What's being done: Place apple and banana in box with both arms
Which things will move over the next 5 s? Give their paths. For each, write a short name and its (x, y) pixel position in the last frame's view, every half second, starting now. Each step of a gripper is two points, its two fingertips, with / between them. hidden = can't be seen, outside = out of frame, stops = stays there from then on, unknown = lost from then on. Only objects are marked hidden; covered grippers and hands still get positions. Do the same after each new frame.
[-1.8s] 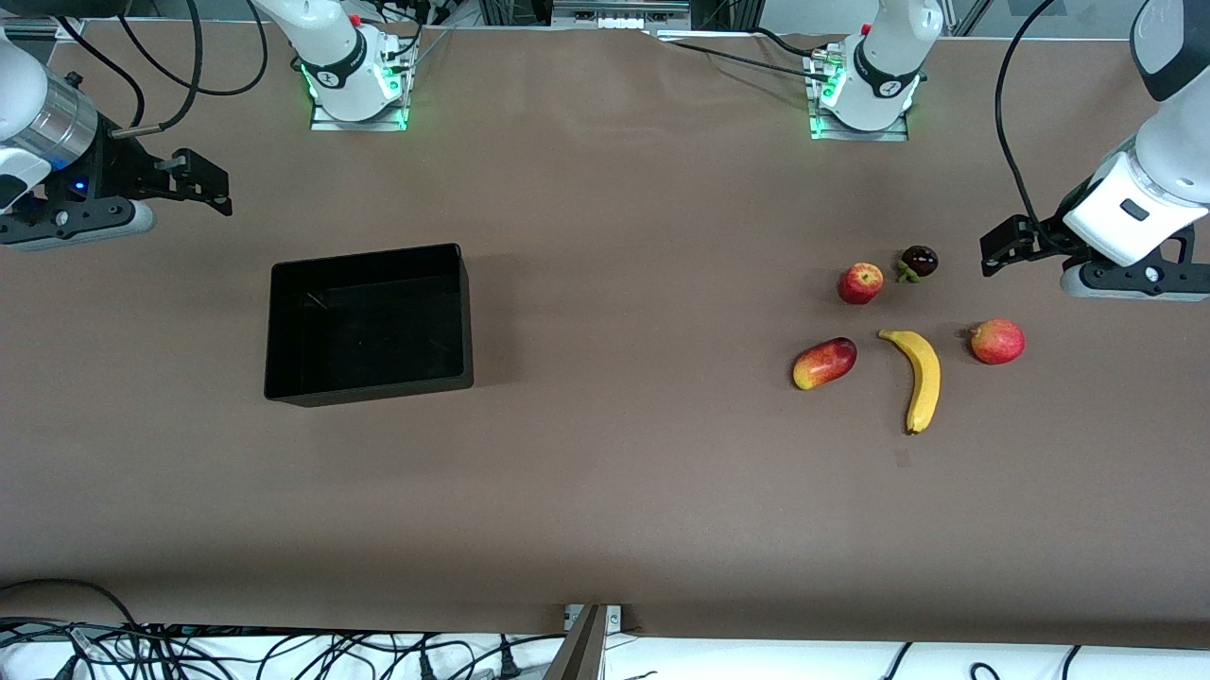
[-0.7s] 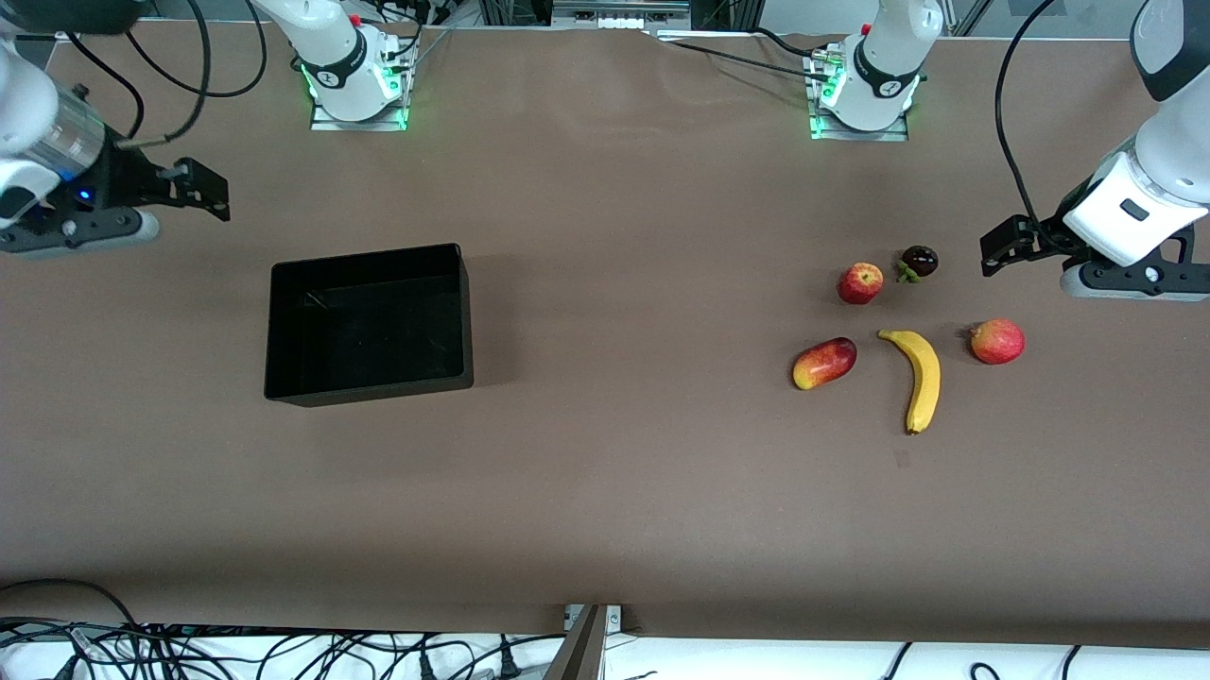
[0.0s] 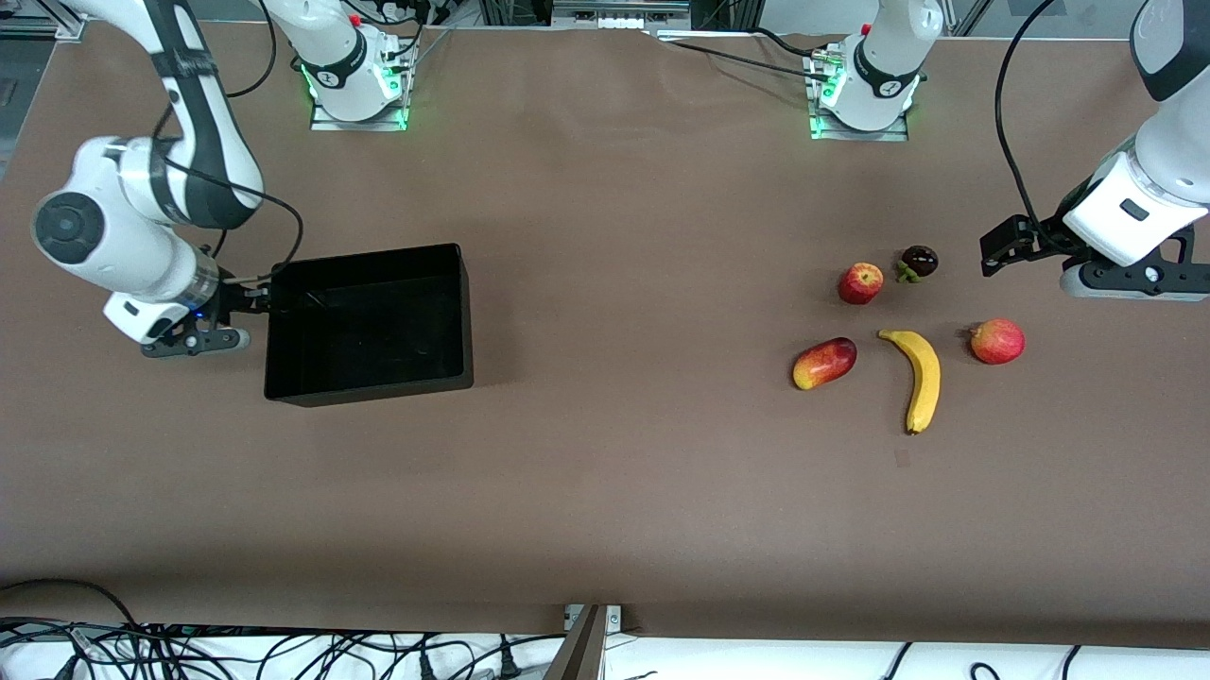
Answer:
black box: (369, 325) (382, 328) (395, 331) (408, 334) (560, 314) (653, 303) (668, 305) (682, 308) stops
red apple: (860, 283) (860, 283) (860, 283) (860, 283) (860, 283) (860, 283) (860, 283) (860, 283) (856, 275) (852, 266) (849, 261)
robot's left gripper: (986, 270)/(1061, 273) (986, 270)/(1061, 273) (986, 270)/(1061, 273) (986, 270)/(1061, 273) (980, 260)/(1053, 262) (944, 243)/(1009, 245) (896, 278)/(952, 282) (848, 286)/(897, 289) (842, 289)/(881, 291) (839, 281)/(875, 284) (760, 279)/(799, 281)
robot's right gripper: (229, 318)/(284, 311) (250, 319)/(297, 314) (275, 320)/(284, 319) (316, 329)/(319, 328) (468, 301)/(471, 301) (569, 287)/(571, 287) (588, 288)/(591, 288) (590, 289)/(592, 289) (557, 302)/(593, 304) (424, 313)/(488, 319) (274, 270)/(340, 268)

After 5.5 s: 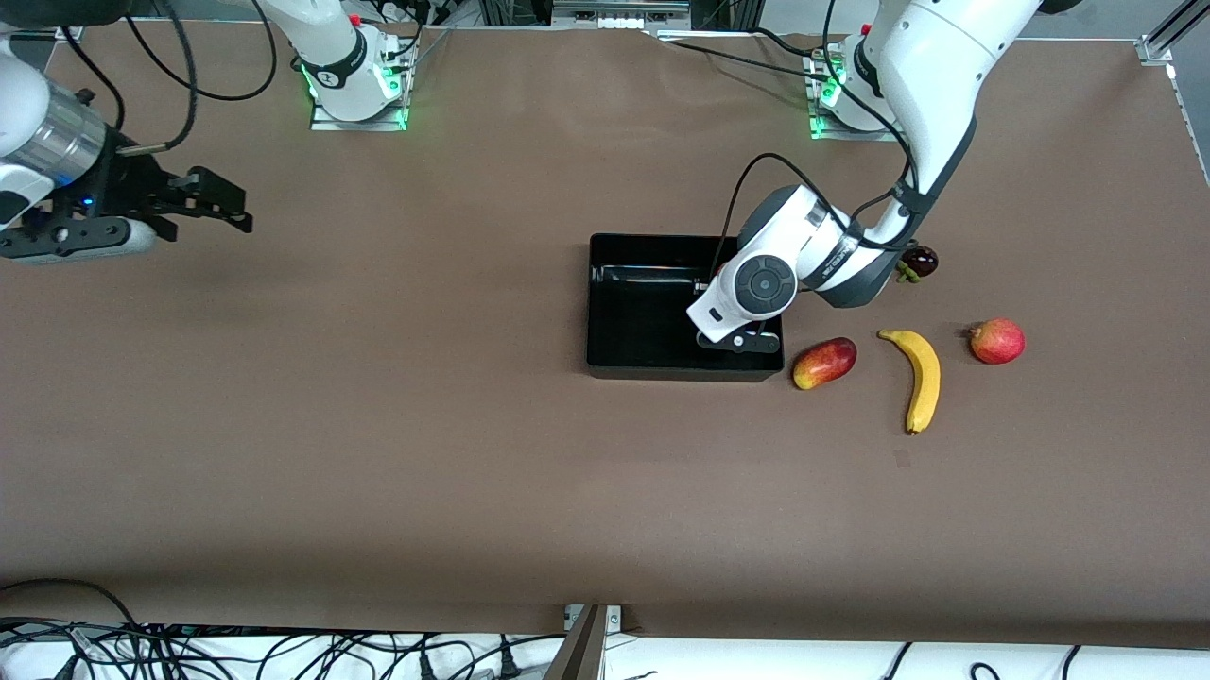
yellow banana: (921, 376) (921, 376) (921, 376) (921, 376) (914, 373) (908, 364) (808, 335) (691, 303) (667, 305) stops
robot's left gripper: (711, 289)/(746, 291) (705, 293)/(755, 292) (848, 335)/(909, 337) (911, 381)/(963, 396) (907, 384)/(929, 392) (907, 379)/(925, 386) (801, 327)/(821, 335) (673, 310)/(691, 316) (661, 312)/(683, 319) (741, 336)/(803, 343) (885, 304)/(959, 316)
robot's right gripper: (180, 234)/(249, 226) (162, 225)/(232, 218) (157, 217)/(228, 210) (144, 218)/(219, 213) (135, 235)/(211, 231) (133, 242)/(209, 239) stops

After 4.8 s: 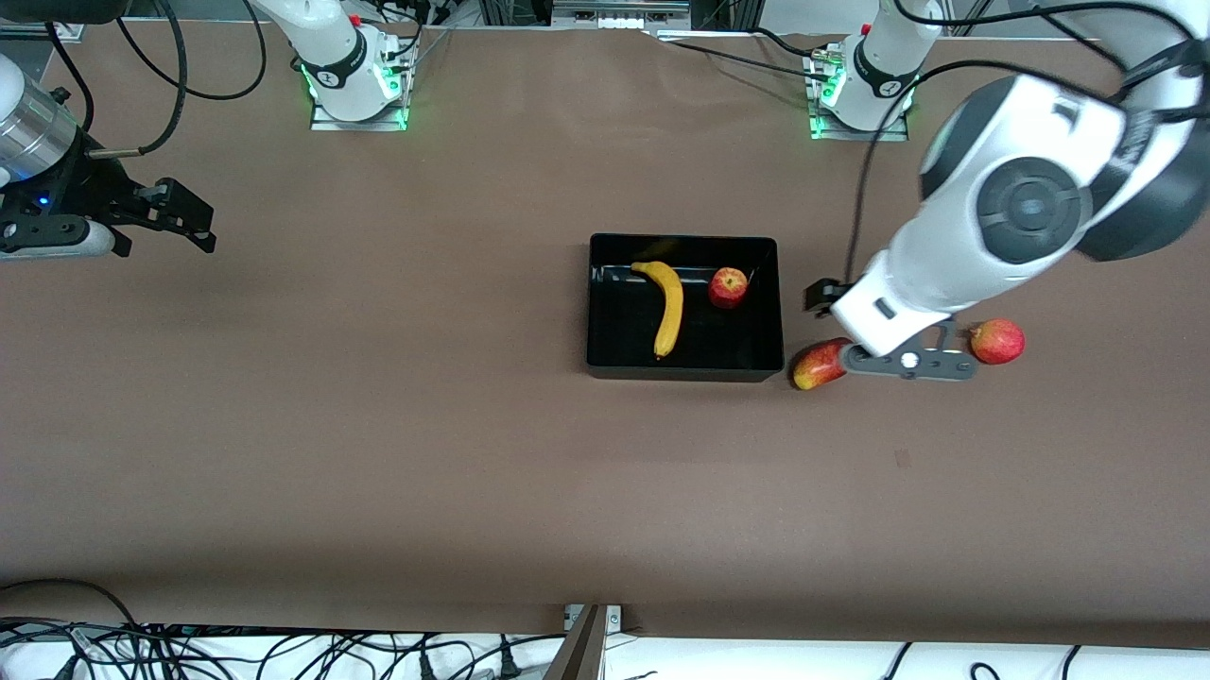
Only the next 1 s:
robot's left gripper: (825, 311)/(895, 317) (958, 278)/(1035, 282) (972, 257)/(1049, 259)

